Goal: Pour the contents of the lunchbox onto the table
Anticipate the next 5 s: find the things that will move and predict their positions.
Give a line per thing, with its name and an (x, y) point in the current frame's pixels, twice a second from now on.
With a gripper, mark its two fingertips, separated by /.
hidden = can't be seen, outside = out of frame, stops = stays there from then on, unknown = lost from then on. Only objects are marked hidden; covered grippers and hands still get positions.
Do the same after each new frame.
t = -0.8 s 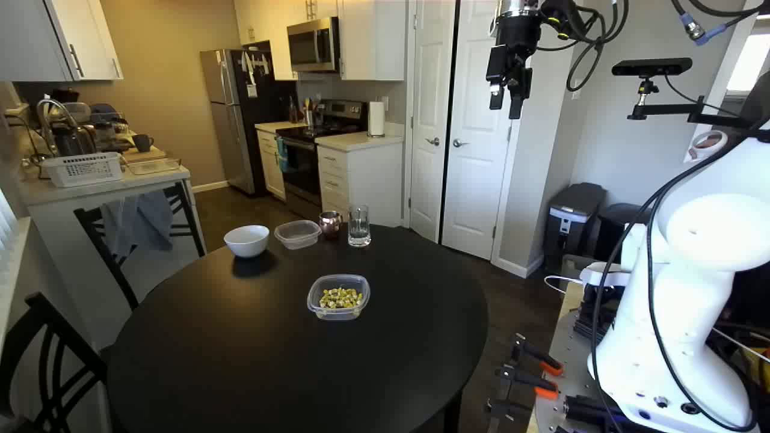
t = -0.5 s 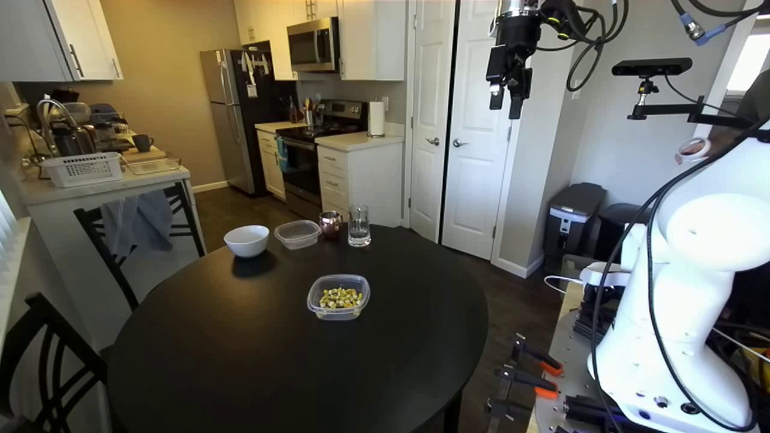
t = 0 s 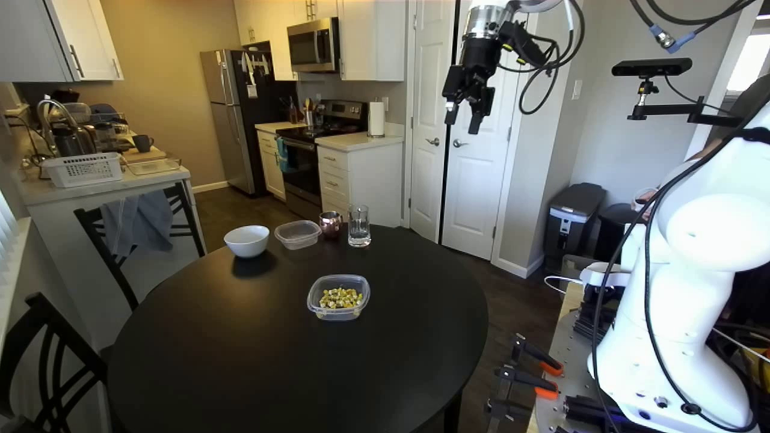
gripper: (472, 134)/(450, 125) (412, 174)/(386, 171) (384, 183)/(357, 180) (384, 183)/(356, 179) (387, 229)/(357, 233) (379, 265)/(350, 271) (380, 282)/(354, 290) (375, 289)/(360, 294) (364, 287)/(361, 289) stops

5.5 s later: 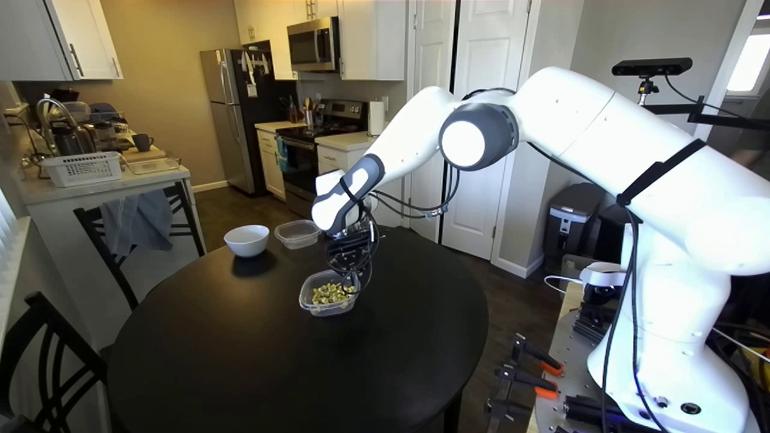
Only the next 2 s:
clear plastic lunchbox: (330, 292) (336, 279) (339, 272) (323, 256) (307, 240)
small yellow food pieces: (332, 293) (337, 281) (338, 279) (324, 276) (310, 273)
gripper: (358, 283)/(354, 284) (358, 262)/(357, 263) (354, 247)/(353, 248) (336, 237)/(335, 238) (315, 214)/(314, 215)

